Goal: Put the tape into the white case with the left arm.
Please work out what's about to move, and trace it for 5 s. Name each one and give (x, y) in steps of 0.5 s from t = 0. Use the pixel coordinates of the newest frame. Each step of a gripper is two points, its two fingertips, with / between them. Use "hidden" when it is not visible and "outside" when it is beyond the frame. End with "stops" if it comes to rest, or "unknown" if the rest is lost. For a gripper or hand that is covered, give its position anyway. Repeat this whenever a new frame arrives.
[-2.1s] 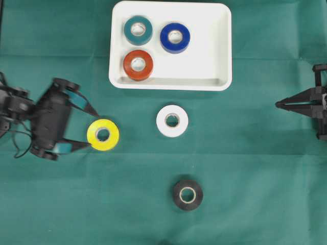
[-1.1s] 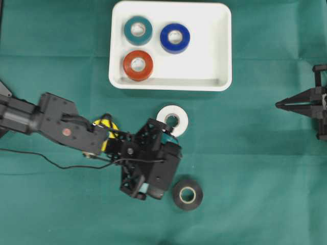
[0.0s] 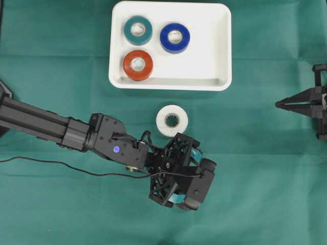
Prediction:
black tape roll: (188, 194) (189, 191) (190, 188) (187, 170) (185, 151) (181, 124) (176, 96) (172, 67) (170, 65) stops
robot's left gripper: (202, 166)/(190, 193) (201, 172)/(193, 188) (195, 175)/(192, 182) (196, 174)/(192, 181) (195, 146)/(192, 154) (183, 94)/(181, 102) (178, 58)/(177, 66) (177, 51)/(176, 59) (176, 41)/(172, 72) (168, 45)/(163, 76) (138, 68)/(132, 100)

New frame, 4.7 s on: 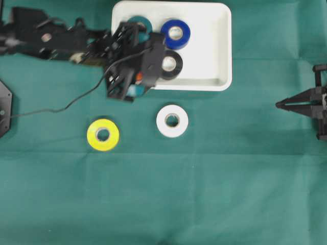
robot's left gripper: (157, 56)/(151, 88) (123, 71)/(119, 103) (99, 80)/(93, 113) (73, 82)/(69, 115) (67, 84)/(64, 117) (71, 93)/(65, 125) (96, 101)/(89, 133) (136, 108)/(130, 138) (166, 116)/(159, 147) (171, 121)/(164, 151) (175, 122)/(168, 150)

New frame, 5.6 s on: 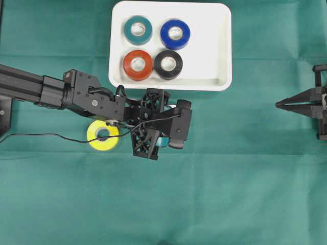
white tape roll: (172, 121) (172, 121) (176, 110) (184, 93) (201, 62) (202, 56) (201, 54) stops
robot's left gripper: (175, 125)/(171, 141) (173, 129)/(172, 138) (175, 131)/(172, 140) (189, 104)/(187, 113) (204, 72)/(203, 81) (205, 67)/(203, 84) (199, 61)/(195, 92) (177, 77)/(170, 110) (138, 85)/(131, 117) (108, 86)/(101, 118) (103, 88)/(95, 120)

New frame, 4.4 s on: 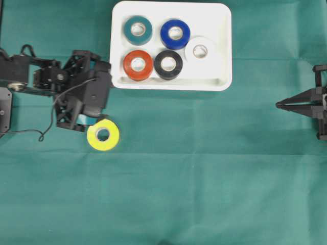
yellow tape roll: (103, 135) (103, 135) (103, 135) (103, 135) (103, 135) (103, 135) (106, 136) (107, 136) (111, 132) (142, 104) (167, 86)
robot's left gripper: (114, 85)/(107, 118) (102, 88)/(95, 120) (105, 98)/(96, 129) (107, 105)/(97, 136) (113, 109)/(103, 138) (117, 112)/(107, 140) (115, 123)/(112, 131) (114, 122)/(111, 130) (115, 120)/(111, 129) (148, 90)/(147, 99) (175, 55)/(175, 64)

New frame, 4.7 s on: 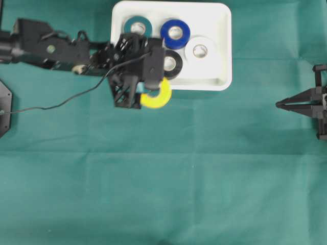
yellow tape roll: (155, 92) (174, 83) (192, 74) (206, 67) stops
robot's left gripper: (159, 77)/(158, 86) (186, 53)/(185, 62) (203, 50)/(203, 59) (198, 39)/(197, 73) (182, 45)/(182, 80) (152, 50)/(154, 86) (121, 51)/(123, 89) (95, 57)/(97, 95) (76, 58)/(78, 96) (71, 59)/(74, 97) (65, 63)/(66, 102)

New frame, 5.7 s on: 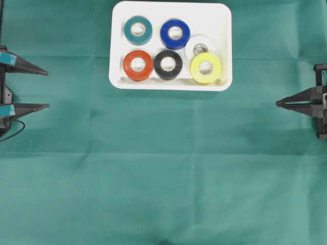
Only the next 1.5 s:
robot's left gripper: (47, 70)/(46, 108) (46, 75)/(45, 111) (47, 82)/(43, 119) (47, 83)/(44, 119)

